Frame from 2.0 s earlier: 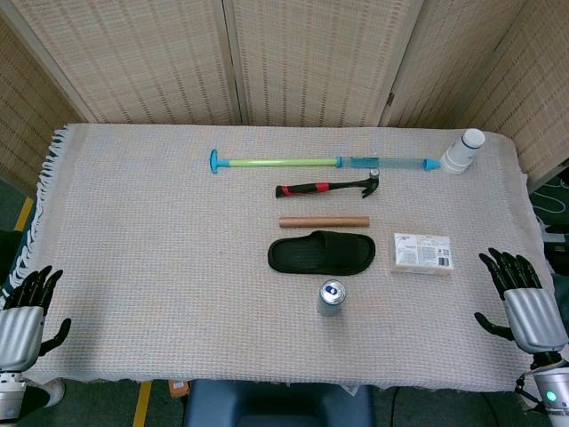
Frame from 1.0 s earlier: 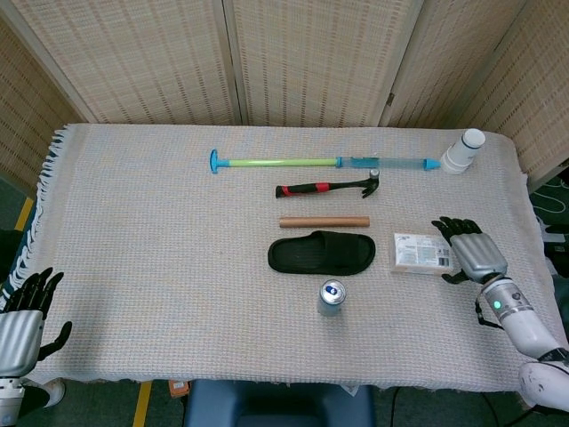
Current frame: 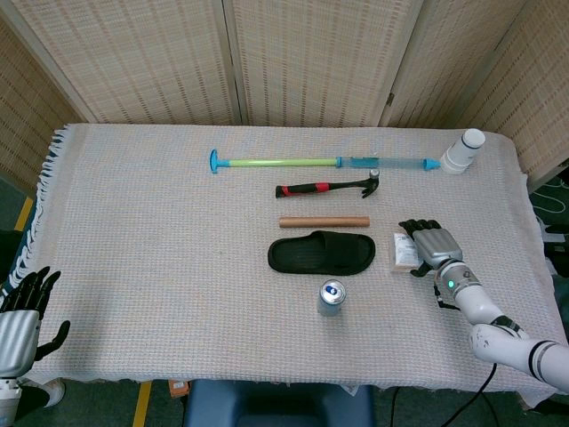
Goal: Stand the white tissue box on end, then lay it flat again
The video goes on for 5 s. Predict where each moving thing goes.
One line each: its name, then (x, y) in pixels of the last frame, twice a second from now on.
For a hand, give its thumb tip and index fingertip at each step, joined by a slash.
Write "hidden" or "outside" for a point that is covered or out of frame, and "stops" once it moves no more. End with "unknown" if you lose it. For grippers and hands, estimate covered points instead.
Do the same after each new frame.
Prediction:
white tissue box: (421, 254) (421, 254) (421, 254) (398, 239) (406, 251) (398, 262) (406, 265) stops
right robot hand: (411, 271)/(399, 223) (409, 272)/(397, 231) (407, 269)/(399, 232) (396, 248)/(402, 209) (409, 260)/(414, 220) (402, 272)/(405, 230) (411, 280)/(412, 234) (412, 284)/(410, 234) (415, 291)/(413, 231) (421, 283)/(421, 219) (422, 279)/(420, 216)

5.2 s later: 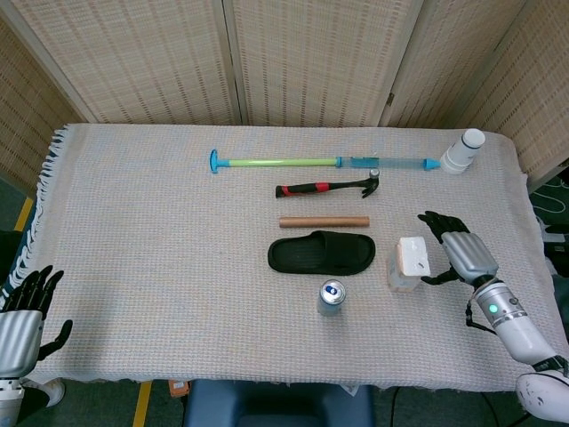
white tissue box: (408, 264) (408, 264) (408, 264) (411, 265) (411, 259) (409, 247) (404, 241) (401, 248) (409, 255) (417, 260) (423, 257)
right robot hand: (421, 278)/(418, 216) (415, 279)/(409, 219) (413, 279)/(405, 224) (413, 279)/(405, 234) (413, 273)/(410, 231) (417, 261)/(418, 219) (419, 255)/(422, 214) (417, 262)/(419, 222) (427, 270)/(427, 232) (438, 278)/(436, 240) (442, 274)/(441, 236)

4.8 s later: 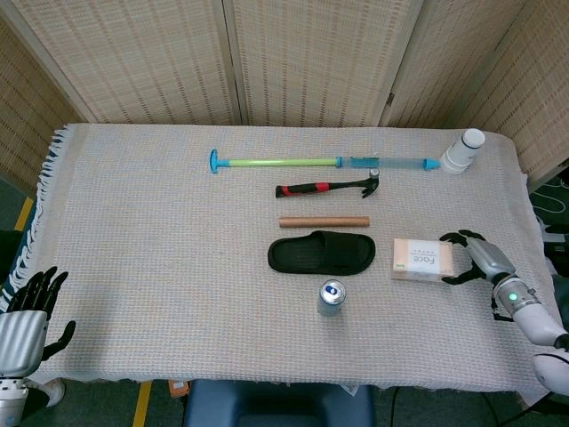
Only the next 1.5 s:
right robot hand: (442, 278)/(440, 238) (444, 271)/(442, 233) (450, 275)/(449, 228) (463, 291)/(466, 232)

